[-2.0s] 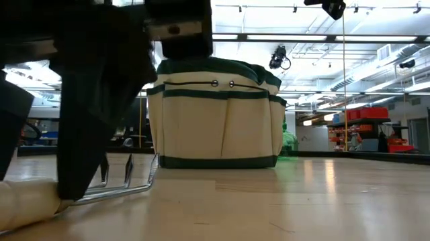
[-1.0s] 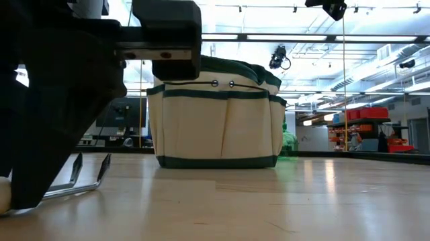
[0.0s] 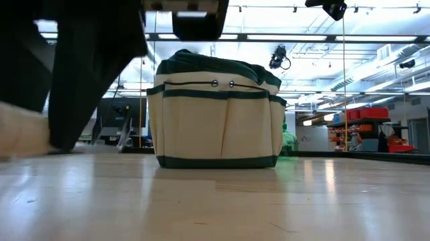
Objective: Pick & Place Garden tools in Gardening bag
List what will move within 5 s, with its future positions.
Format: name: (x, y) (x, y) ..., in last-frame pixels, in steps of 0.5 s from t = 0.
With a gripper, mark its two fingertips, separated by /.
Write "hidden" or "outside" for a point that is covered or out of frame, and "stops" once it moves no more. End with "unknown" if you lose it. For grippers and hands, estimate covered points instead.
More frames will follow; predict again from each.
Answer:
hand rake with wooden handle: (44, 134) (57, 87) (159, 13) hidden hidden hidden hidden hidden hidden hidden (231, 9)
robot's left gripper: (47, 138)/(10, 140) (93, 108)/(63, 110) (169, 2)/(145, 1) outside outside outside outside outside outside outside (221, 1)/outside
robot's right gripper: (306, 5)/(306, 5) (306, 5)/(306, 5) (306, 4)/(306, 4) (306, 4)/(306, 4) (306, 4)/(306, 4) outside outside outside outside outside outside

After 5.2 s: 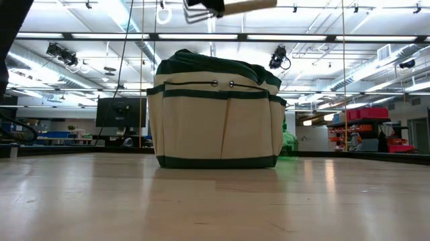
hand rake with wooden handle: (231, 9) (227, 40) (242, 46) (248, 44) (240, 64) hidden hidden hidden hidden hidden hidden
robot's left gripper: (220, 18)/(220, 14) (208, 59)/(208, 56) (237, 52)/(239, 48) (242, 51)/(245, 47) (233, 69)/(236, 67) (214, 94)/(216, 93) (207, 96)/(209, 94) (210, 102)/(212, 101) (210, 102)/(213, 100) (214, 89)/(221, 82) (233, 33)/(239, 24)

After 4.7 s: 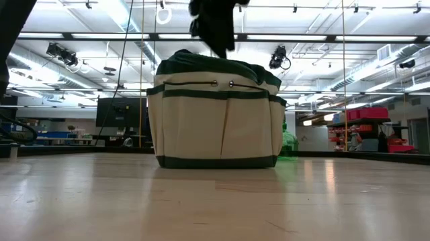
robot's left gripper: (225, 59)/(231, 50) (232, 34)/(239, 25) (214, 62)/(222, 57) (219, 71)/(228, 66) (215, 77)/(226, 71) (229, 53)/(238, 44) (238, 25)/(246, 14) (238, 24)/(246, 13) (240, 21)/(247, 10) stops
robot's right gripper: outside outside outside outside outside outside (292, 13)/(293, 16) (284, 30)/(288, 37) (277, 49)/(281, 57) (275, 78)/(277, 83) (273, 95)/(276, 99)

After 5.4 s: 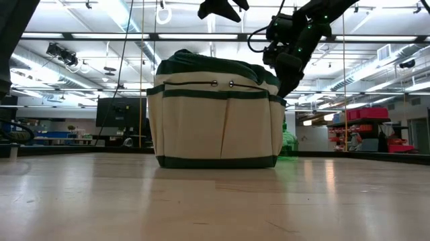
green spray bottle: (280, 131) (280, 131) (280, 127) (280, 107) (280, 77) (278, 52) (267, 1) hidden hidden hidden hidden
robot's left gripper: (240, 21)/(247, 9) (240, 21)/(247, 9) (239, 16)/(246, 4) outside outside stops
robot's right gripper: (272, 101)/(274, 104) (273, 102)/(274, 103) (273, 102)/(274, 103) (280, 74)/(280, 75) (288, 48)/(288, 50) (292, 19)/(291, 22) outside outside outside outside outside

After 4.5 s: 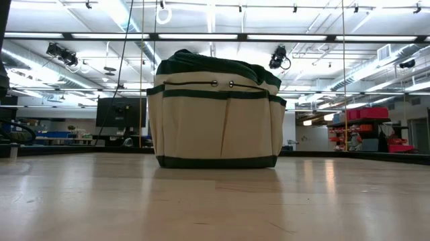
green spray bottle: hidden hidden hidden hidden hidden hidden (243, 0) (244, 2) (243, 3) (237, 1) (229, 0)

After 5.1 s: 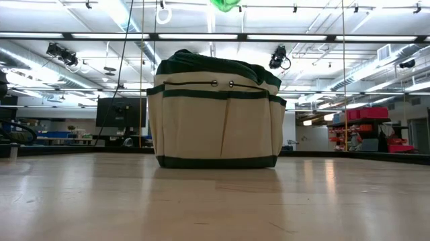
green spray bottle: (227, 0) (232, 2) (236, 16) (239, 34) (244, 47) (247, 52) (247, 59) (246, 72) (250, 72) (258, 71) (258, 72)
beige and green gardening bag: (216, 112) (216, 112) (216, 112) (216, 112) (216, 112) (216, 112) (216, 112) (216, 112) (222, 112) (233, 111) (236, 110)
robot's right gripper: outside outside outside (247, 4)/(245, 8) (246, 9)/(245, 13) (251, 14)/(249, 18) (250, 14)/(249, 18) (243, 34)/(243, 38) (245, 31)/(245, 35) (255, 29)/(253, 33) (253, 29)/(253, 33)

